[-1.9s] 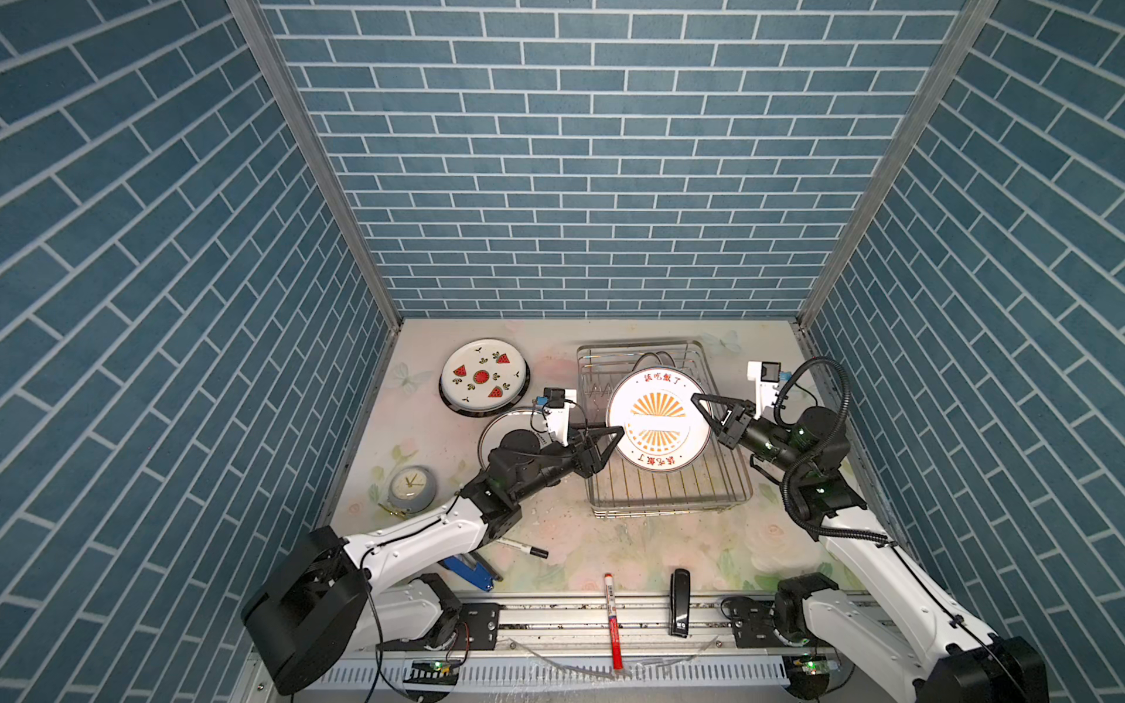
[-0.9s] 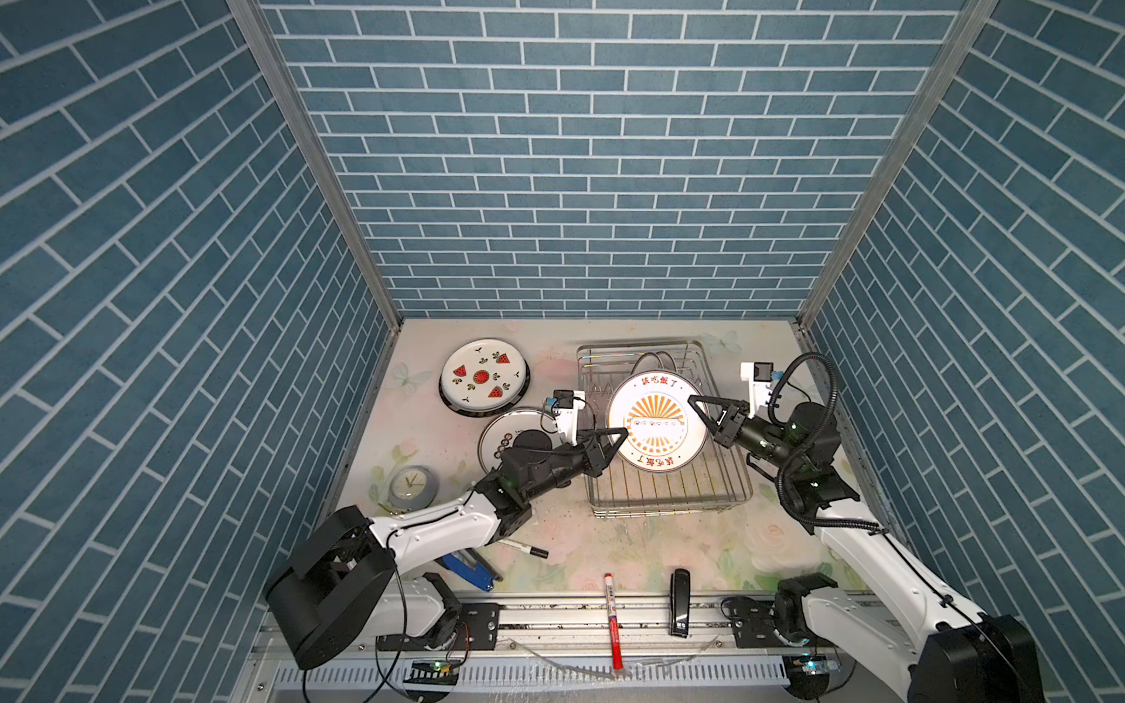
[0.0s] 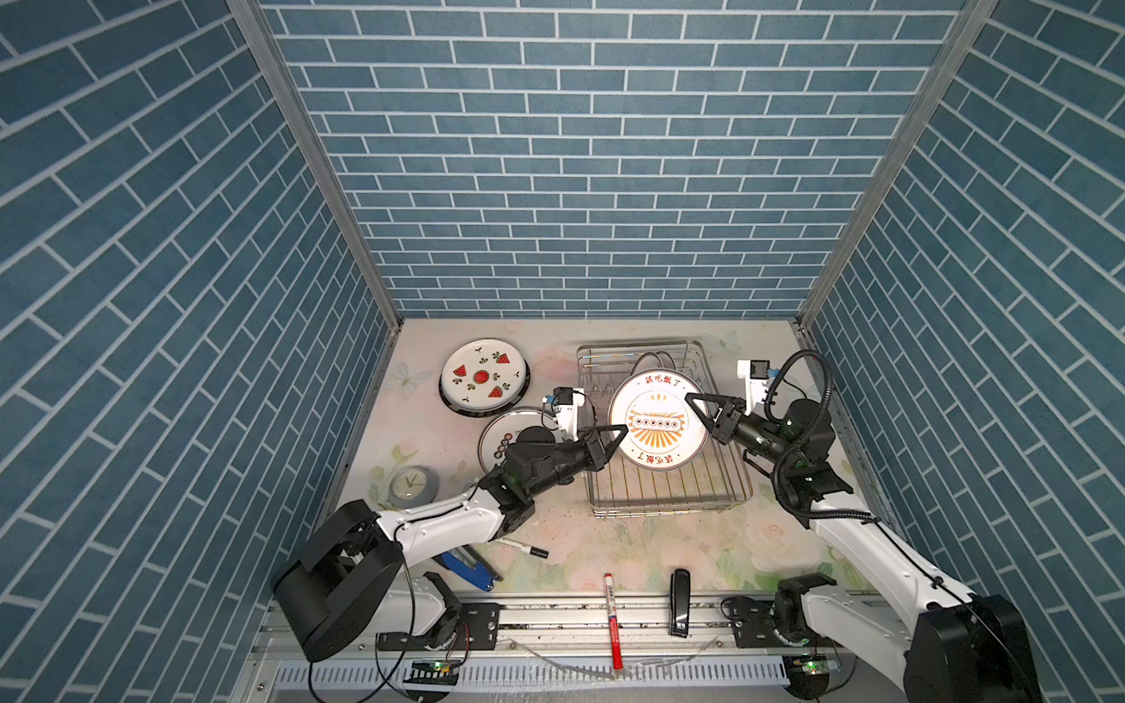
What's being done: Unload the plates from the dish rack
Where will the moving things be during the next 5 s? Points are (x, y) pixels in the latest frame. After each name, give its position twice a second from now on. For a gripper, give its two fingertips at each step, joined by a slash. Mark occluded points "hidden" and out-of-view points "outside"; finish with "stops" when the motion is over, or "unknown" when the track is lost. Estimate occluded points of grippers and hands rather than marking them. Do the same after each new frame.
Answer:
white plate with orange sunburst: (657, 418) (654, 422) (621, 411) (571, 403) (530, 419) (509, 442) (515, 448) (521, 448) stops
robot's left gripper: (626, 429)/(628, 429) (622, 431)/(624, 431) (593, 425)/(595, 424) (541, 424)/(542, 423) (501, 440)/(503, 439) (490, 465)/(491, 462) (496, 470)/(498, 468) (501, 472)/(507, 462) (493, 475)/(509, 449) (489, 469)/(512, 438) (539, 434)/(566, 431)
robot's right gripper: (687, 396)/(690, 396) (676, 402)/(687, 401) (674, 403)/(691, 401) (646, 416)/(671, 406) (606, 424)/(632, 405) (569, 435)/(597, 410) (566, 437)/(596, 412) (568, 437)/(598, 412) (568, 438)/(599, 413) (572, 432)/(604, 407) (608, 397)/(650, 381)

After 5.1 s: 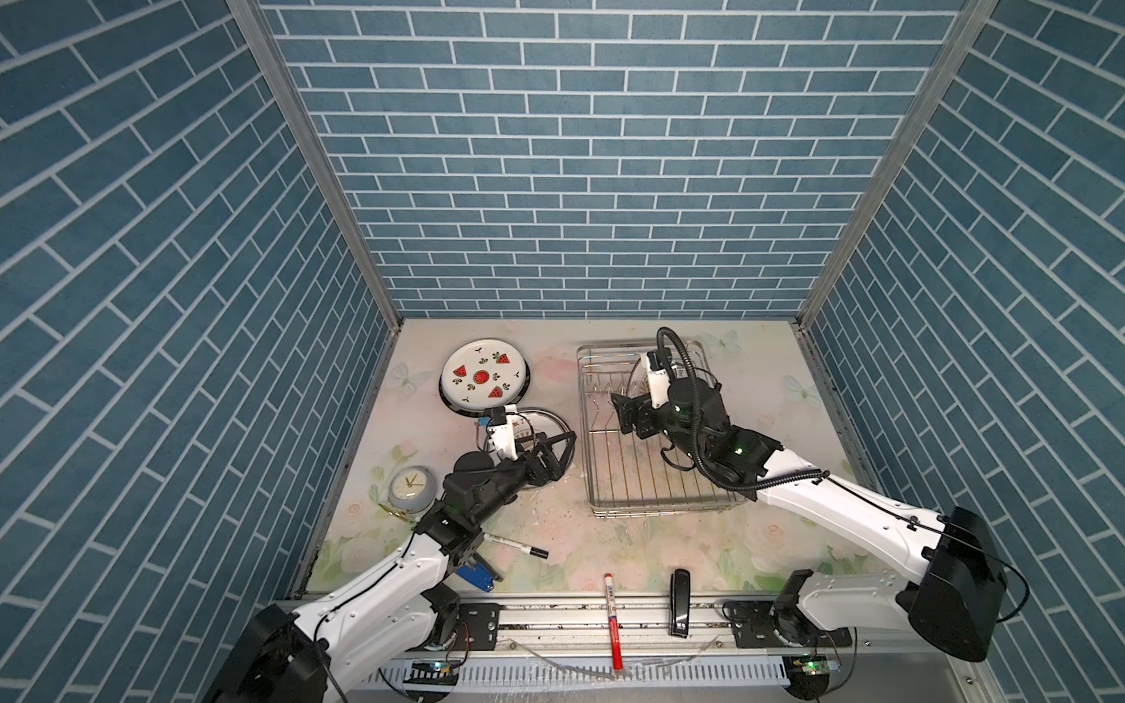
robot's left gripper: (546, 435)/(574, 435) (593, 438)/(625, 453) (593, 434)/(626, 446) (588, 433)/(621, 443) (590, 433)/(623, 443) (590, 434)/(624, 444) (590, 434)/(624, 443) (584, 432)/(617, 441) (582, 431)/(615, 440) (584, 430)/(614, 443) (594, 431)/(619, 442)
robot's right gripper: (614, 395)/(655, 381) (648, 387)/(670, 383) (654, 375)/(668, 372) (652, 371)/(664, 369) (658, 368)/(669, 367) (658, 378)/(663, 377) (656, 372)/(659, 372) (664, 359)/(668, 359) (678, 366)/(682, 366) (691, 378)/(694, 378) (688, 392)/(690, 392)

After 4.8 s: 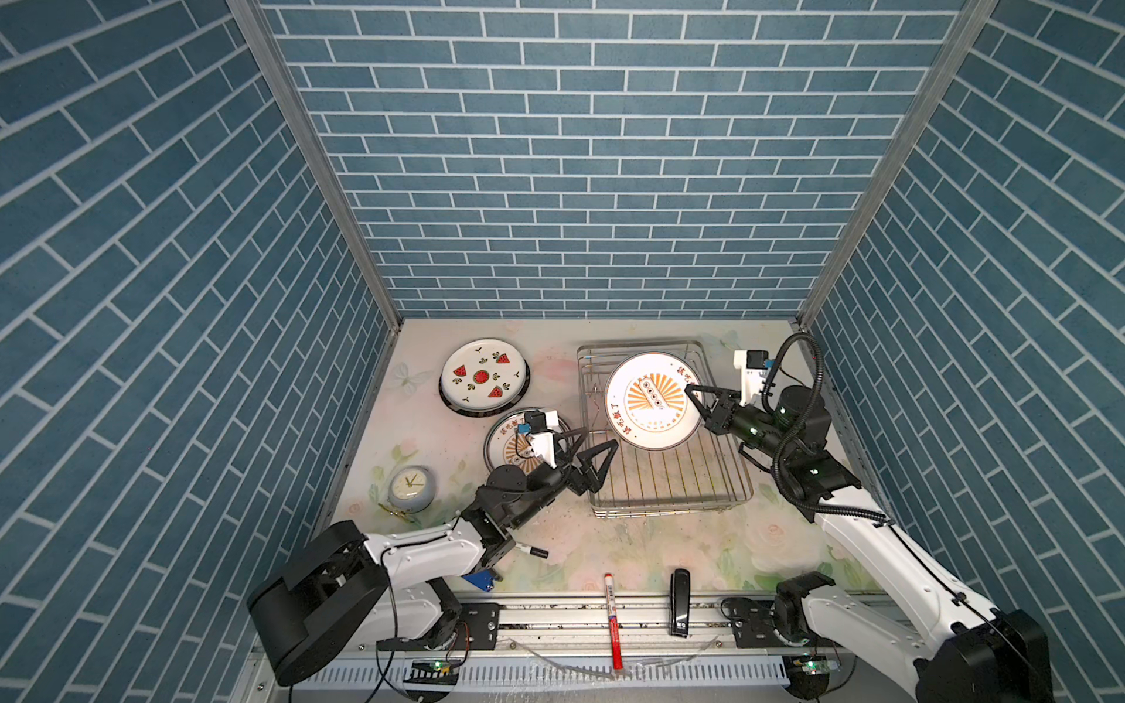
white plate with orange sunburst: (654, 401) (656, 413) (661, 416) (663, 415) (663, 414) (660, 421) (645, 421) (617, 421) (582, 421) (542, 423) (518, 435)
robot's left gripper: (588, 430)/(616, 443) (607, 428)/(623, 435) (620, 426)/(627, 428) (628, 426)/(630, 426) (629, 425)/(631, 425) (628, 428)/(629, 429) (614, 433)/(616, 433) (589, 438)/(591, 438) (552, 444)/(554, 443) (519, 447)/(520, 446) (498, 462)/(499, 459)
robot's right gripper: (688, 387)/(690, 387) (692, 399)/(693, 399) (697, 405)/(698, 405) (696, 403)/(697, 403) (692, 404)/(697, 404) (676, 411)/(694, 409) (682, 408)/(701, 404) (679, 407)/(698, 403) (639, 421)/(664, 409) (603, 437)/(630, 417) (570, 451)/(598, 425)

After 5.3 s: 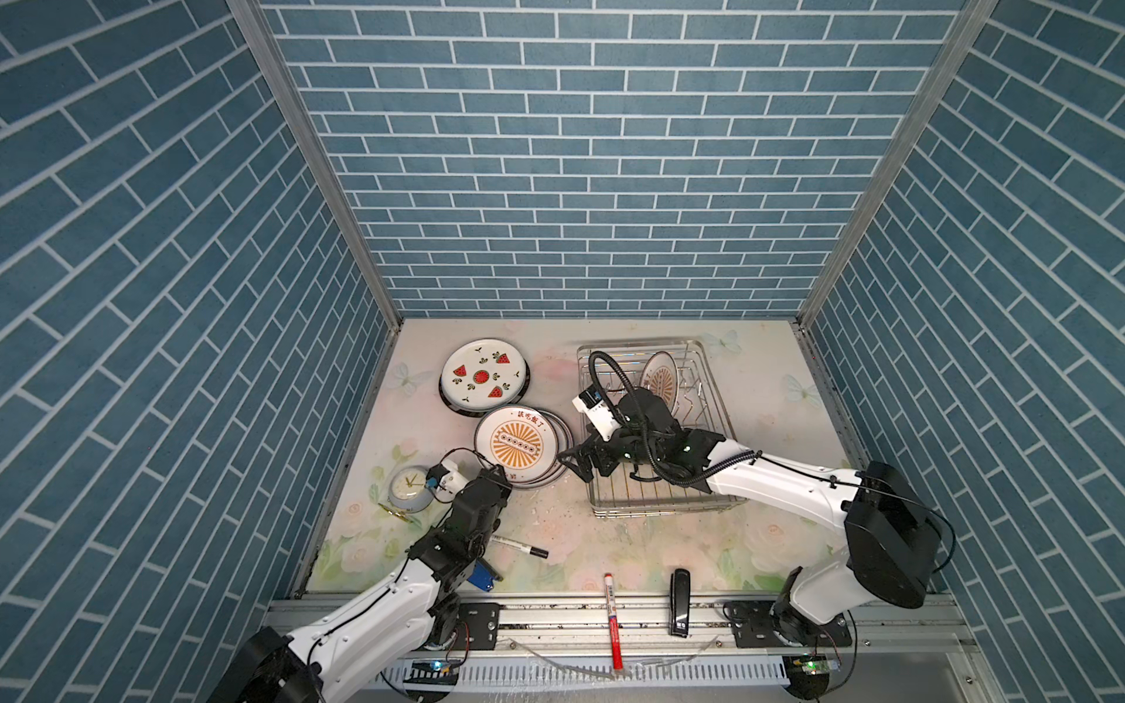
robot's left gripper: (499, 469)/(501, 467) (505, 471)/(506, 469) (508, 474)/(515, 458) (498, 478)/(507, 455) (486, 479)/(507, 444) (507, 450)/(533, 433) (567, 434)/(593, 445) (580, 432)/(609, 448) stops
robot's right gripper: (558, 458)/(586, 430) (553, 462)/(581, 433) (553, 462)/(582, 432) (555, 458)/(584, 429) (566, 447)/(598, 417) (613, 417)/(655, 397) (670, 388)/(719, 384) (667, 379)/(704, 377) (671, 380)/(691, 378) (670, 380)/(680, 379) (673, 376)/(676, 375)

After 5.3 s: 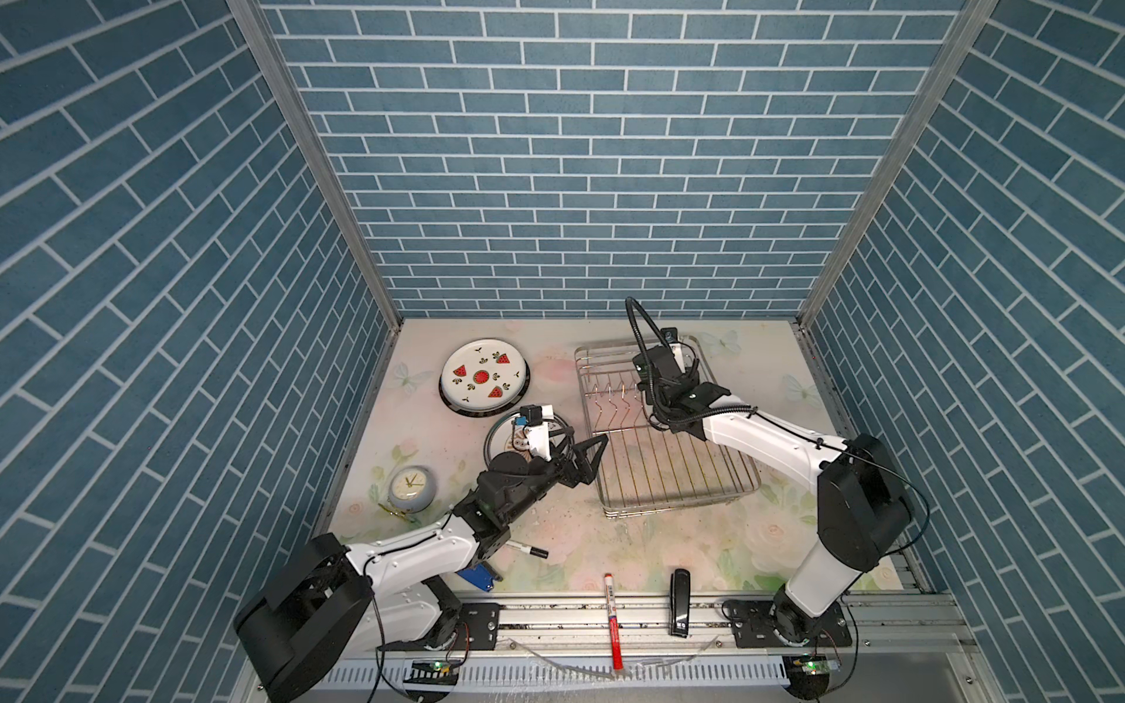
white plate with orange sunburst: (659, 388) (668, 385) (675, 380) (689, 371) (677, 379) (673, 383) (670, 384) (665, 388) (643, 407) (631, 417) (622, 424)
robot's left gripper: (574, 430)/(606, 438) (570, 432)/(604, 437) (571, 431)/(604, 436) (569, 432)/(601, 438) (573, 431)/(605, 440) (576, 430)/(607, 440) (578, 430)/(608, 439) (587, 429)/(616, 437) (608, 421)/(621, 422) (611, 418)/(614, 418) (598, 429)/(600, 429)
robot's right gripper: (673, 372)/(677, 372) (689, 372)/(692, 372) (692, 361)/(696, 361) (704, 360)/(707, 360) (699, 370)/(703, 370) (705, 376)/(708, 376) (710, 377)/(712, 377) (700, 383)/(702, 384) (675, 398)/(676, 398) (669, 400)/(670, 400) (649, 410)/(667, 407)

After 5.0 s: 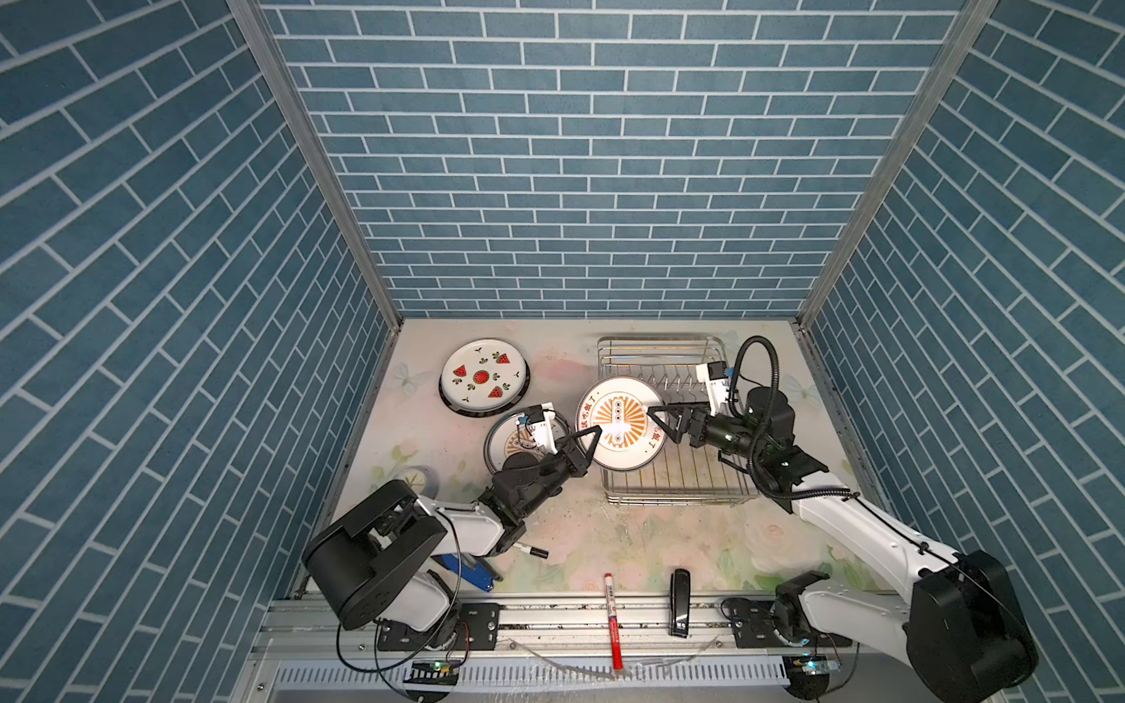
white plate with orange sunburst: (622, 424) (592, 418) (556, 420) (538, 433) (523, 444) stops
robot's left gripper: (598, 429)/(600, 429) (571, 429)/(572, 428) (536, 434)/(537, 432) (514, 451)/(516, 448) (507, 456)/(509, 453) (501, 467)/(512, 451) (496, 467)/(516, 438) (486, 470)/(508, 440) (466, 448)/(498, 416) (405, 398)/(456, 377) (383, 438)/(431, 418)
robot's right gripper: (649, 410)/(667, 407) (649, 410)/(672, 401) (607, 432)/(638, 411) (579, 444)/(610, 416) (567, 452)/(594, 422) (561, 456)/(587, 426) (561, 458)/(587, 427) (562, 456)/(589, 426) (589, 418)/(625, 398) (765, 344)/(815, 353) (789, 408)/(833, 418)

